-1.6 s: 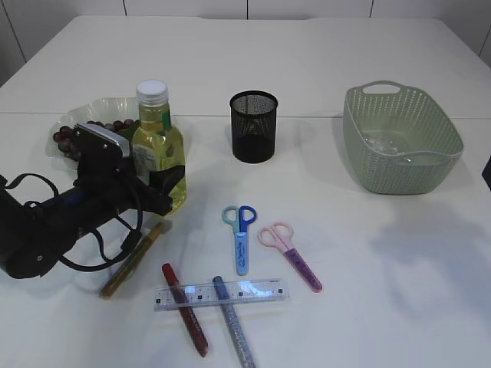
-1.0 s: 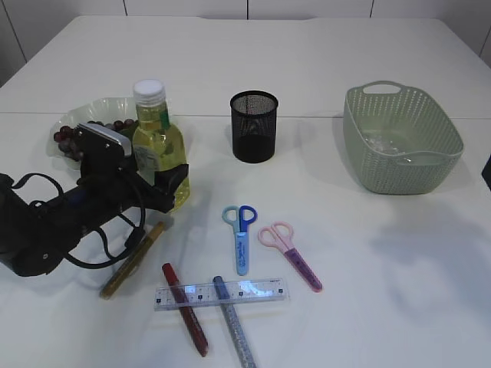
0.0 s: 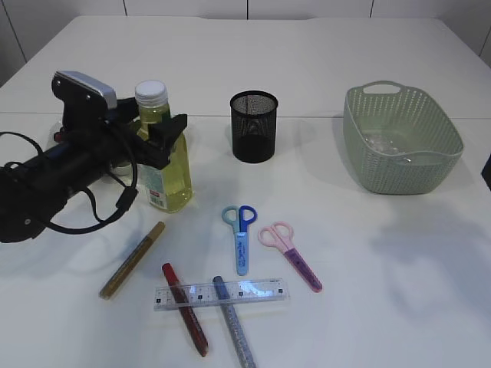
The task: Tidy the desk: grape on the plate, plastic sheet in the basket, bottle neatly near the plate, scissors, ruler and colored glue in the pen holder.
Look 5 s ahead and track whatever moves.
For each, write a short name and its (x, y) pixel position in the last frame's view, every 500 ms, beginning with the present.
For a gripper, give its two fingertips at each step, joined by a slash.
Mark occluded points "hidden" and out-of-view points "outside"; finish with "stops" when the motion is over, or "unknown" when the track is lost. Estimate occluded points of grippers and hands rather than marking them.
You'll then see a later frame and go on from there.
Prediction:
robot's left gripper: (149, 105)/(182, 120) (122, 38)/(159, 55) (61, 53)/(101, 61) outside/(5, 156) outside/(14, 225) outside/(31, 249) outside/(26, 259) stops
robot's right gripper: outside outside (487, 188)/outside (465, 190)/outside (410, 206)/(459, 198) (319, 209)/(360, 199) (286, 226)/(315, 215) (285, 249)/(312, 236) (277, 260)/(303, 246) stops

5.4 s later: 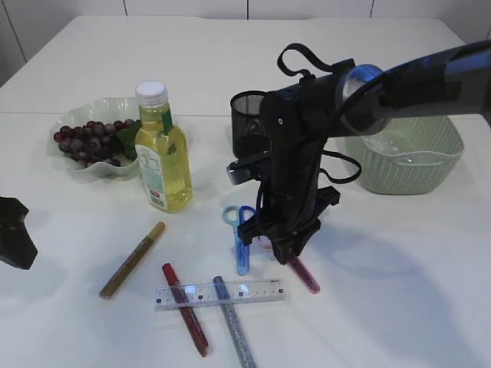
pink scissors: (286, 255) (283, 258) (289, 219) (274, 159) (260, 99) (250, 66) (253, 107) (253, 121) (252, 122) hidden hidden
robot's right gripper: (282, 259)/(293, 253) (277, 264)/(288, 258) (285, 218)/(296, 213) (267, 101)/(277, 102) (249, 65)/(258, 66) (246, 62)/(255, 60) (242, 76)/(257, 70) (253, 60)/(272, 58) (285, 85)/(312, 85) (240, 136)/(270, 134) (228, 175)/(256, 173)

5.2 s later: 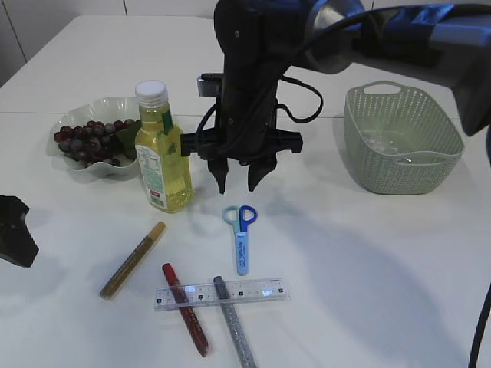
blue scissors: (241, 235) (241, 235) (241, 235) (241, 235) (241, 235) (241, 235) (241, 235) (241, 231) (243, 200) (266, 133) (263, 87)
robot's right gripper: (223, 186)/(250, 185) (221, 214)/(247, 213) (223, 220)/(249, 218) (225, 224)/(250, 222) (226, 229)/(251, 226) (227, 236)/(252, 234) (235, 237)/(248, 235) (236, 236)/(247, 234) (237, 201)/(248, 199) (264, 134)/(275, 135) (272, 71)/(280, 73)

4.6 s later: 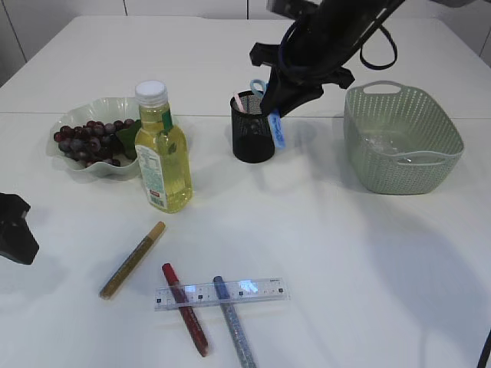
blue scissors: (269, 110) (261, 78) (254, 56) (253, 62) (254, 95) (254, 125) (254, 125) (254, 125) hidden hidden hidden
robot's left gripper: outside/(29, 254) outside/(26, 259) outside/(23, 265) outside/(23, 265) outside/(23, 265) outside/(23, 265) outside/(23, 265) outside/(23, 265) outside/(27, 258) outside/(31, 249) outside/(31, 248)
robot's right gripper: (267, 113)/(277, 115) (268, 57)/(276, 59) (253, 55)/(260, 54) (251, 63)/(257, 61) (247, 76)/(260, 71) (262, 75)/(279, 75) (302, 73)/(325, 73) (295, 174)/(314, 162) (229, 248)/(232, 221) (198, 279)/(199, 242) (204, 296)/(203, 260)

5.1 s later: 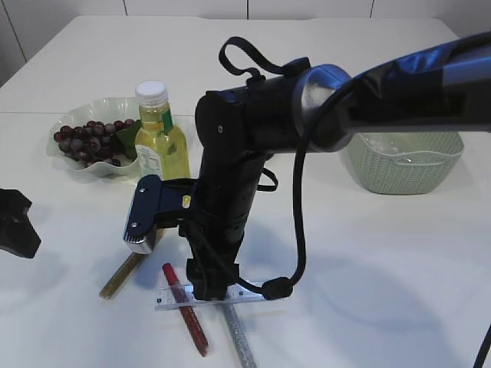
clear plastic ruler: (221, 294) (221, 294) (221, 294) (221, 292) (220, 287) (219, 283) (218, 278) (220, 249) (244, 157) (247, 66) (241, 45)
robot's right gripper: (204, 297)/(204, 261) (207, 309)/(207, 273) (210, 311)/(210, 276) (210, 310)/(209, 274) (208, 305)/(208, 278) (208, 302)/(207, 281) (208, 297)/(207, 275) (206, 261)/(208, 241) (230, 157)/(239, 146) (234, 60)/(246, 52) (230, 51)/(242, 43)

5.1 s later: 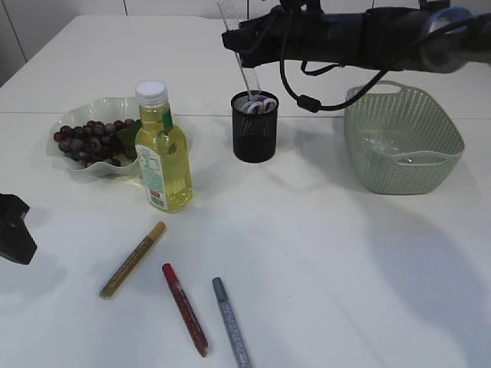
clear plastic ruler: (239, 44) (237, 37) (241, 83) (249, 113) stops
robot's left gripper: outside/(27, 254) outside/(25, 256) outside/(23, 259) outside/(23, 259) outside/(23, 260) outside/(27, 256) (46, 256)/(76, 268) (85, 244)/(114, 253) (96, 270)/(125, 278) (96, 276)/(124, 285) (102, 276)/(115, 281)
robot's right gripper: (228, 41)/(240, 32) (227, 36)/(240, 28) (227, 69)/(242, 59) (236, 44)/(258, 35) (287, 68)/(311, 65) (310, 137)/(341, 128) (368, 182)/(402, 169) (373, 180)/(409, 168) stops

